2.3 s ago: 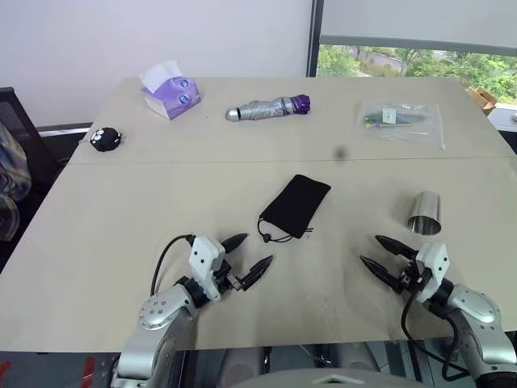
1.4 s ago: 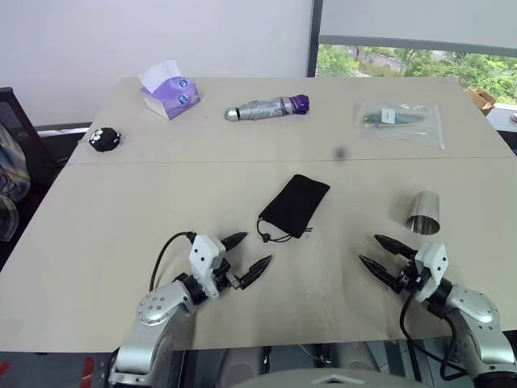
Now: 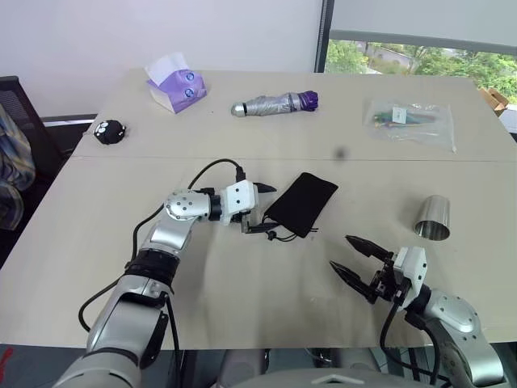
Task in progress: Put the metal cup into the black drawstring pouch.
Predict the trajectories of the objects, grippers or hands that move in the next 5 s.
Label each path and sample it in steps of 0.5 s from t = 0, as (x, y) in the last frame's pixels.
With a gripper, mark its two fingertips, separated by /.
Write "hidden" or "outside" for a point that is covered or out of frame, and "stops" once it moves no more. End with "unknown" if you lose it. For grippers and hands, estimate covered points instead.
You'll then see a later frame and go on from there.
black drawstring pouch: (301, 205) (304, 202) (312, 193) (322, 179) (326, 179) (330, 179) (332, 178) (335, 177) (336, 171) (330, 171) (326, 169)
metal cup: (433, 217) (433, 217) (433, 217) (433, 217) (414, 213) (395, 209) (366, 204) (340, 202) (342, 191) (336, 180) (330, 179)
left gripper: (277, 190)/(281, 224) (281, 201)/(281, 213) (290, 193)/(290, 197) (305, 175)/(305, 179) (310, 171)/(310, 175) (315, 168)/(315, 172) (319, 169)/(319, 174) (324, 172)/(324, 176) (330, 173)/(330, 177) stops
right gripper: (330, 261)/(345, 236) (336, 260)/(354, 235) (374, 246)/(400, 232) (425, 224)/(460, 226) (415, 221)/(436, 220) (405, 218)/(412, 215) (378, 211)/(382, 208) (351, 205)/(355, 202) (355, 193)/(359, 191) (348, 177)/(353, 175) (338, 179)/(343, 176)

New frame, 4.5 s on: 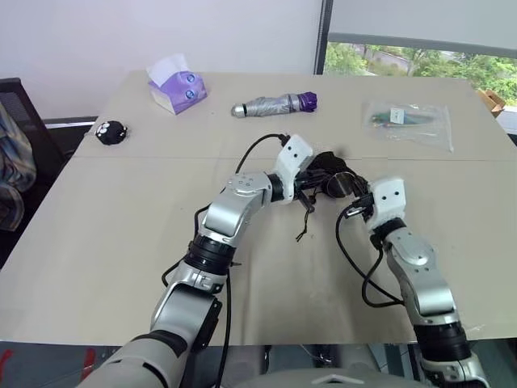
black drawstring pouch: (330, 171) (326, 169) (326, 167) (326, 165) (324, 164) (325, 163) (325, 163) (344, 158) (352, 150) (348, 160) (326, 162)
metal cup: (336, 180) (330, 179) (327, 175) (325, 170) (323, 167) (323, 166) (323, 166) hidden hidden hidden (326, 166)
left gripper: (330, 172)/(330, 176) (332, 172)/(332, 176) (329, 161)/(329, 165) (326, 150)/(326, 154) (324, 149)/(325, 153) (325, 148)/(326, 152) (323, 147)/(324, 151) (342, 140)/(344, 143) (342, 124)/(364, 136) (344, 97)/(368, 117) (356, 104)/(363, 110)
right gripper: (348, 177)/(353, 175) (338, 179)/(343, 176) (338, 176)/(346, 172) (338, 172)/(349, 168) (313, 195)/(328, 189) (303, 199)/(314, 194) (314, 200)/(317, 198) (384, 167)/(387, 164) (391, 74)/(396, 69) (362, 80)/(367, 75) (351, 80)/(356, 75)

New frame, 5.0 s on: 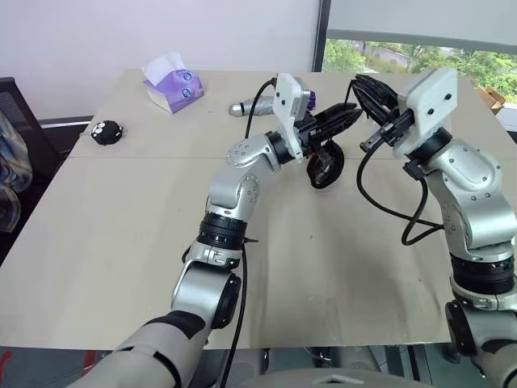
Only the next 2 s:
black drawstring pouch: (326, 162) (333, 168) (348, 157) (361, 175) (368, 209)
left gripper: (356, 104)/(363, 110) (356, 135)/(363, 144) (324, 118)/(340, 132) (278, 139)/(295, 157) (254, 187)/(271, 204)
right gripper: (351, 80)/(356, 75) (391, 23)/(395, 21) (405, 0)/(410, 0) (386, 45)/(417, 27) (369, 149)/(402, 129)

